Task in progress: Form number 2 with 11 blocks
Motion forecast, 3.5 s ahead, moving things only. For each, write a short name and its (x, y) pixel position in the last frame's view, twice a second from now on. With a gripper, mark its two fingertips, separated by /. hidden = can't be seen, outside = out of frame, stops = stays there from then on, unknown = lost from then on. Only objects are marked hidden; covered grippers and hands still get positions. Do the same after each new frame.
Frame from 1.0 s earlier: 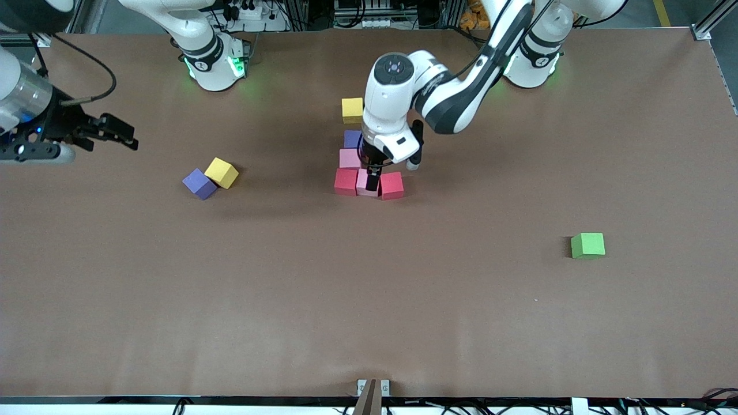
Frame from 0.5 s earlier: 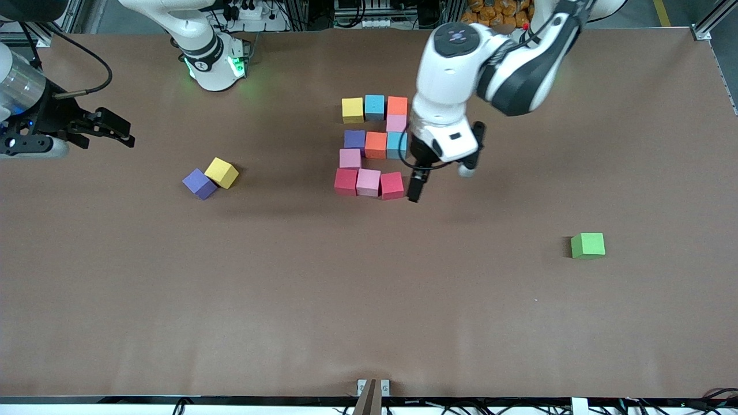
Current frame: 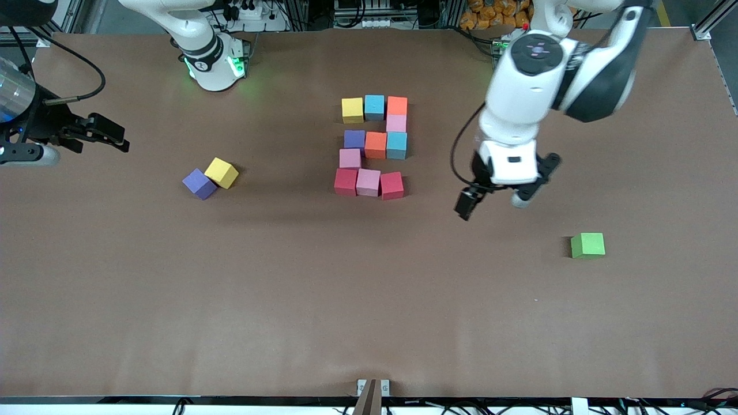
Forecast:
robot's left gripper: (463, 218)/(485, 192) (545, 223)/(575, 200) (566, 222)/(602, 204) (589, 204)/(628, 188) (616, 172)/(660, 156) (624, 162)/(669, 149) (619, 156)/(668, 148) (617, 155)/(667, 149)

